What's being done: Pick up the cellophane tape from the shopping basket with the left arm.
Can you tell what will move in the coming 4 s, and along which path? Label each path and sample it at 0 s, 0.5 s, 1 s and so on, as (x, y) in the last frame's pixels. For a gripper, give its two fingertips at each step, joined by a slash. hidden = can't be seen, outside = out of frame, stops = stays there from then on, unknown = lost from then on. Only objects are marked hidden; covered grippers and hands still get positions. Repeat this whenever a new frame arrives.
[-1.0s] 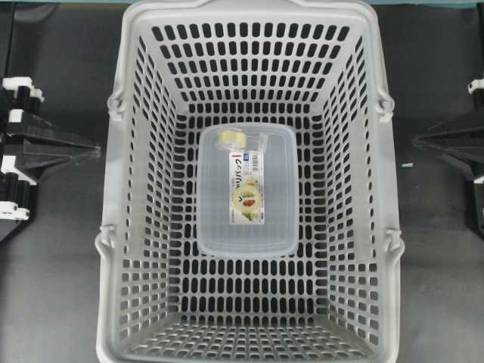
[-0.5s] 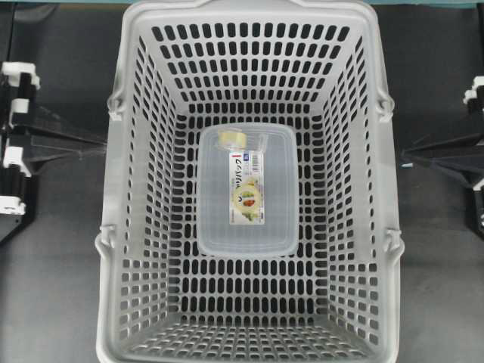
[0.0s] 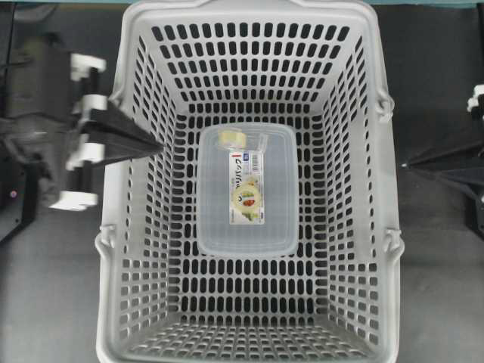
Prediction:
yellowish cellophane tape roll: (247, 199) (247, 199) hidden hidden hidden hidden (251, 197) (247, 188) (245, 182)
left gripper: (163, 145)/(163, 150) (210, 156)/(210, 162) (223, 162)/(223, 180) (236, 169)/(236, 198) (247, 175)/(247, 213) (248, 178)/(248, 212) (250, 181)/(250, 211) (246, 171)/(246, 204) (244, 165)/(244, 199)
right gripper: (405, 161)/(405, 166) (409, 137)/(417, 189) (411, 136)/(419, 189) (412, 135)/(422, 188) stops

